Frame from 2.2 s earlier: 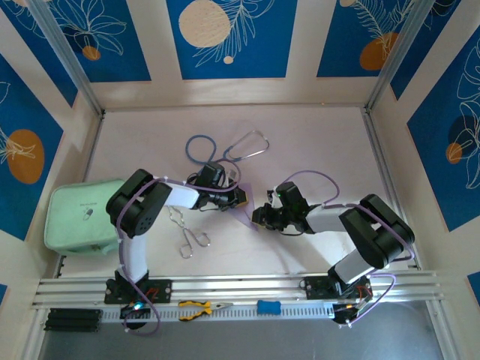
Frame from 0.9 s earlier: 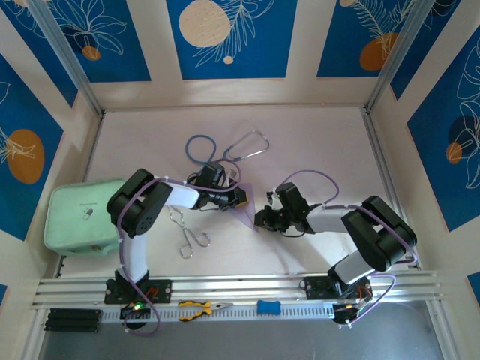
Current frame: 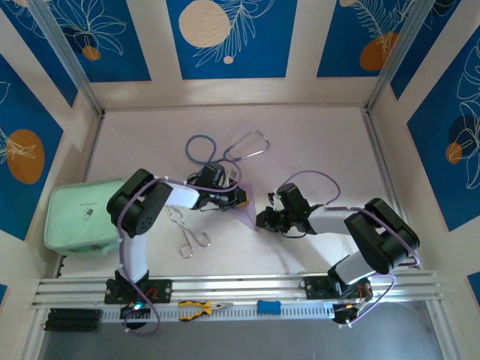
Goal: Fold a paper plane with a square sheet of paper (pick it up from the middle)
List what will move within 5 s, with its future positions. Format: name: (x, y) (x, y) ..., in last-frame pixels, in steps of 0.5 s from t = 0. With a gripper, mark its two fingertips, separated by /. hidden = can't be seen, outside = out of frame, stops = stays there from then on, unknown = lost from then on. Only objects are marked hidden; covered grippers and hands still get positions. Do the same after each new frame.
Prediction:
robot's right gripper: (256, 224)/(258, 224) (257, 224)/(258, 225) (259, 227)/(260, 228) (260, 230)/(261, 230) (262, 227)/(264, 228) (248, 213)/(249, 213) (248, 217)/(248, 217) (251, 222)/(251, 222) (258, 230)/(258, 230) (264, 236)/(264, 236) (248, 210)/(249, 210)

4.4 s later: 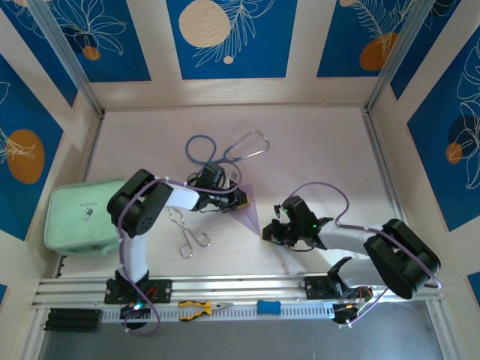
robot's left gripper: (248, 202)/(248, 202) (248, 202)/(248, 202) (248, 202)/(248, 202) (248, 202)/(248, 202) (248, 204)/(249, 203) (246, 208)/(247, 207) (237, 194)/(237, 194) (230, 186)/(231, 186) (227, 182)/(228, 182) (245, 194)/(245, 194) (247, 206)/(248, 206)
robot's right gripper: (263, 236)/(263, 236) (250, 209)/(251, 209) (247, 213)/(247, 213) (249, 215)/(249, 215) (250, 215)/(250, 216) stops

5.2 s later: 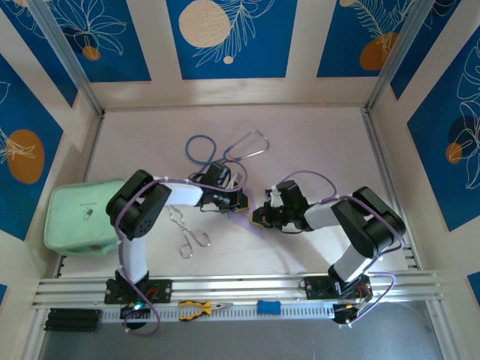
robot's left gripper: (247, 207)/(248, 206) (247, 207)/(247, 207) (247, 206)/(247, 206) (247, 206)/(247, 206) (246, 206)/(247, 206) (246, 206)/(247, 206) (246, 206)/(247, 206) (245, 205)/(246, 205) (253, 217)/(253, 216) (246, 209)/(247, 209) (233, 193)/(234, 193)
robot's right gripper: (252, 220)/(252, 220) (257, 226)/(258, 226) (252, 223)/(252, 223) (245, 215)/(245, 215) (251, 225)/(251, 225) (263, 231)/(263, 232) (252, 221)/(253, 222) (254, 225)/(254, 225) stops

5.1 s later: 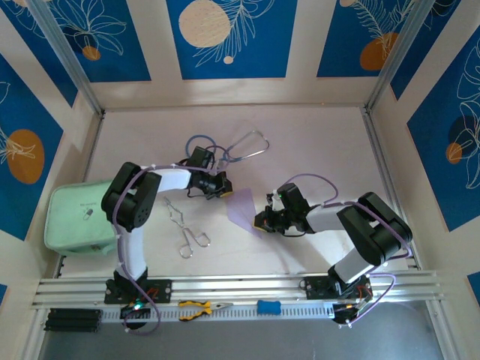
folded purple paper: (242, 211) (242, 211) (243, 211) (243, 212) (244, 213) (244, 213) (244, 213) (244, 213) (244, 213) (244, 212) (252, 209)
robot's left gripper: (231, 192)/(231, 192) (223, 188)/(224, 187) (236, 190)/(236, 190) (251, 211)/(251, 211) (251, 211)/(251, 210) (251, 210)/(251, 210) (251, 210)/(251, 210) (250, 210)/(251, 209) (250, 209)/(251, 209) (250, 209)/(251, 209) (246, 200)/(250, 198)
robot's right gripper: (254, 225)/(254, 225) (254, 225)/(255, 225) (255, 226)/(255, 227) (257, 228)/(258, 228) (267, 231)/(272, 235) (265, 238)/(270, 242) (263, 238)/(268, 241) (262, 236)/(266, 240) (259, 230)/(264, 233) (259, 228)/(261, 230) (264, 223)/(265, 224)

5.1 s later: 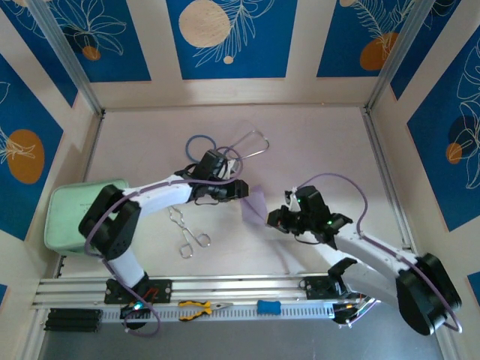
folded purple paper: (254, 209) (261, 204) (269, 199) (258, 209) (258, 209) (255, 209) (251, 211) (256, 211) stops
robot's left gripper: (242, 195)/(248, 194) (218, 191)/(227, 189) (193, 190)/(202, 185) (192, 190)/(200, 185) (206, 190)/(209, 188) (221, 197)/(223, 195) (233, 195)/(235, 195) (246, 199)/(247, 198) (249, 205)/(250, 205) stops
robot's right gripper: (267, 220)/(268, 220) (286, 199)/(286, 199) (274, 212)/(277, 210) (244, 222)/(255, 218) (257, 215)/(259, 215) (252, 221)/(254, 222) (242, 219)/(244, 221) (264, 206)/(267, 209) (272, 212)/(277, 216) (266, 211)/(272, 217) (264, 207)/(269, 212)

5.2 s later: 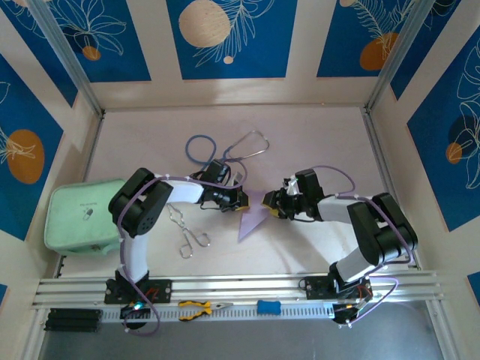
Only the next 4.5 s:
robot's left gripper: (248, 206)/(249, 206) (248, 206)/(249, 206) (248, 206)/(249, 205) (241, 198)/(246, 196) (235, 202)/(241, 203) (248, 221)/(256, 229) (247, 224)/(254, 231) (246, 223)/(251, 229) (247, 223)/(249, 225) (246, 223)/(248, 226)

